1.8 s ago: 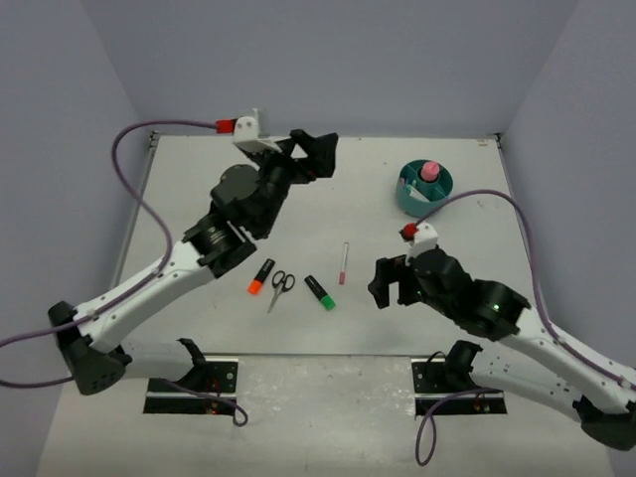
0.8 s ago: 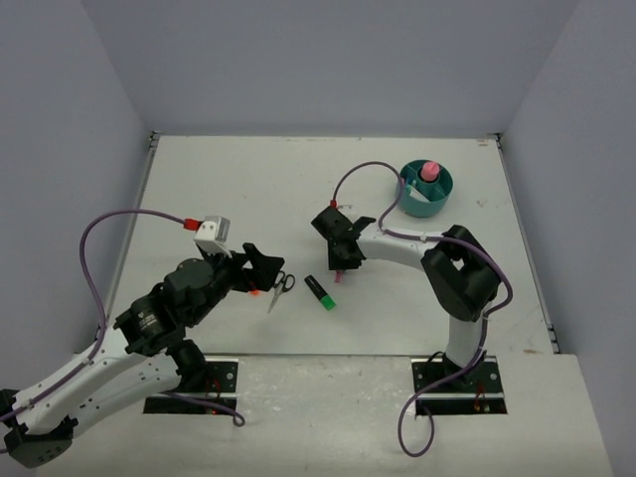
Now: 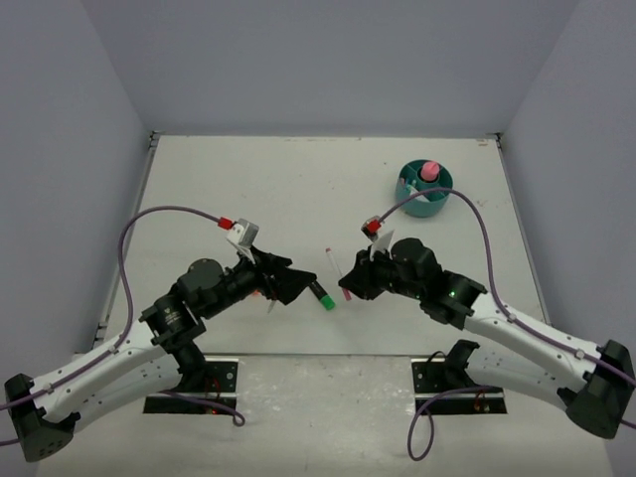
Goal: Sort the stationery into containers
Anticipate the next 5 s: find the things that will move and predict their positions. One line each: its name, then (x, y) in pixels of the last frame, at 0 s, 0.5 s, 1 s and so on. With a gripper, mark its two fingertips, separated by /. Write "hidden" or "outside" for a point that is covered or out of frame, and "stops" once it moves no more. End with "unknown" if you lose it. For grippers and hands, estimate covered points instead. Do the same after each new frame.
white pen with pink cap: (339, 274) (338, 302) (342, 283) (408, 193) (431, 183) (428, 189) hidden (411, 188) stops
robot's left gripper: (291, 260)/(314, 274) (335, 270)/(339, 279) (341, 260)/(342, 261) (408, 178)/(410, 179) (433, 168)/(435, 169) (423, 169)/(442, 178) (373, 152)/(410, 163) (257, 239)/(295, 237) (203, 265)/(240, 259) (206, 268)/(242, 263) (208, 268)/(245, 263)
robot's right gripper: (340, 283)/(342, 281) (341, 309)/(342, 306) (346, 294)/(370, 275) (457, 269)/(486, 276) (461, 286)/(489, 290) (458, 290)/(484, 292) (444, 287)/(472, 287) (367, 289)/(397, 279) (332, 301)/(364, 289) (324, 303)/(349, 289) (323, 305)/(337, 295)

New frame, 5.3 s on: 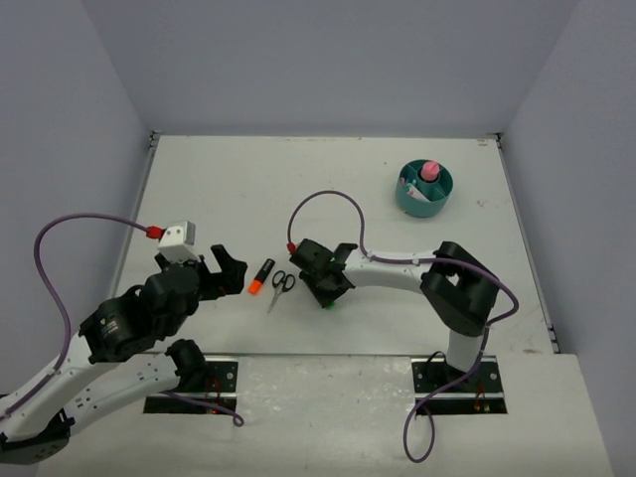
green-capped black highlighter: (319, 292) (321, 294) (328, 294) (368, 238) (410, 169) (412, 151) (410, 139) (415, 140) (416, 145) (414, 149) (409, 156)
robot's left gripper: (208, 267)/(244, 264) (278, 276)/(306, 276) (328, 265)/(329, 266) (370, 209)/(371, 209) (423, 146)/(425, 146) (411, 119)/(412, 119) (412, 115)/(413, 115) (416, 116)/(418, 117) (420, 125)/(422, 125) (415, 129)/(417, 129) (406, 136)/(408, 136)
robot's right gripper: (325, 303)/(330, 299) (320, 306)/(326, 301) (330, 308)/(335, 302) (363, 291)/(396, 285) (408, 291)/(444, 293) (435, 292)/(462, 297) (427, 291)/(458, 297) (430, 292)/(460, 298) (427, 293)/(457, 298) stops

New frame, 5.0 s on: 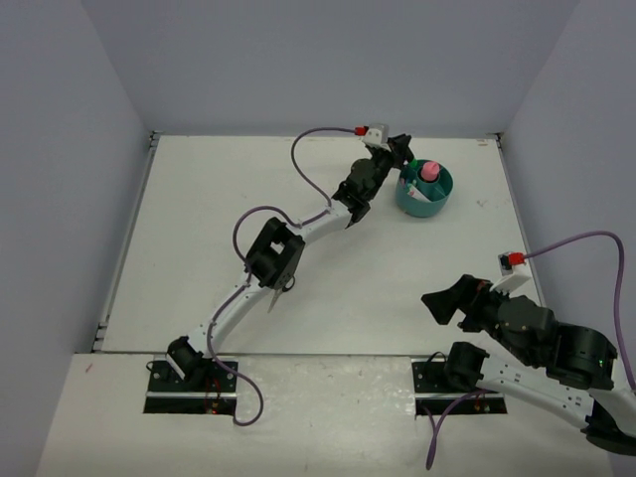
green-capped black highlighter: (409, 156) (410, 168) (410, 177) stops
robot's left gripper: (406, 136)/(408, 136) (401, 140)/(404, 141) (384, 145)/(412, 150) (262, 171)/(296, 158) (197, 244)/(234, 230) (227, 269)/(263, 262) (245, 283)/(272, 279) (242, 285)/(269, 280) (238, 287)/(264, 282) (247, 283)/(257, 280) (252, 279)/(259, 278)
robot's right gripper: (424, 295)/(453, 298) (422, 296)/(452, 298) (422, 296)/(451, 298) (417, 295)/(445, 294) (297, 276)/(334, 274) (312, 271)/(348, 275) (334, 279)/(368, 281) (330, 281)/(364, 282) (328, 283)/(362, 283) stops

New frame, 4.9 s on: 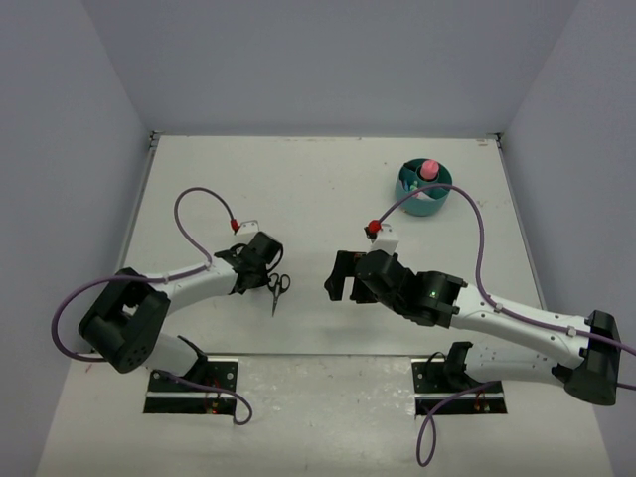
orange-capped black highlighter: hidden hidden (257, 266) (291, 257) (310, 264) (316, 266) (347, 235) (409, 156) hidden hidden (412, 164)
robot's left gripper: (251, 279)/(258, 278) (253, 284)/(260, 283) (254, 281)/(261, 280) (285, 279)/(291, 280) (304, 282)/(309, 284) (309, 285)/(313, 288) (277, 264)/(307, 271) (236, 259)/(273, 263) stops
robot's right gripper: (327, 284)/(361, 283) (323, 285)/(357, 283) (320, 286)/(353, 283) (312, 262)/(343, 263) (301, 246)/(330, 248) (311, 250)/(313, 250) (351, 216)/(354, 216) (422, 117)/(426, 118) (427, 130)/(430, 131) (424, 140)/(440, 145) (417, 136)/(447, 144)

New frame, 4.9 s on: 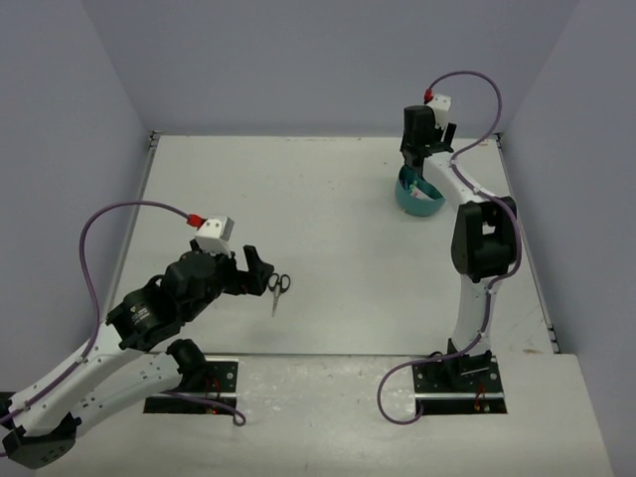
black-handled scissors: (277, 290) (277, 290) (277, 290) (277, 290) (293, 290) (312, 289) (321, 282) (406, 222) (448, 176) (453, 170) (446, 181)
robot's left gripper: (237, 261)/(272, 267) (245, 274)/(280, 274) (254, 267)/(272, 265) (259, 278)/(270, 277) (267, 279)/(267, 279) (304, 272)/(304, 272) (303, 272)/(309, 276) (256, 255)/(294, 259) (231, 267)/(270, 273) stops
robot's right gripper: (418, 144)/(442, 150) (423, 115)/(463, 127) (389, 222)/(420, 222) (387, 226)/(413, 224) (365, 240)/(389, 234) (315, 285)/(334, 277) (310, 290)/(311, 290) (410, 215)/(411, 215) (486, 151)/(486, 151) (452, 159)/(453, 160) (442, 161)/(459, 164)

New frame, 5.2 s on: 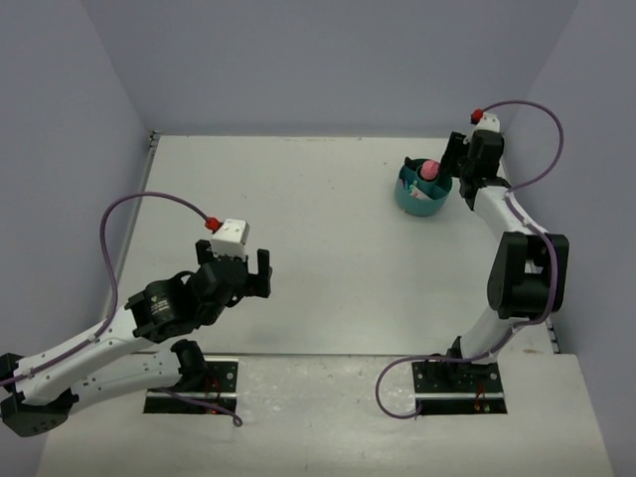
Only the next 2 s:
robot's left gripper: (231, 262)/(269, 268) (206, 263)/(246, 260) (212, 261)/(252, 256) (196, 250)/(235, 240) (199, 257)/(240, 252)
robot's right gripper: (444, 158)/(461, 162) (448, 135)/(486, 145) (447, 220)/(486, 222) (463, 247)/(504, 250) (457, 249)/(499, 251)

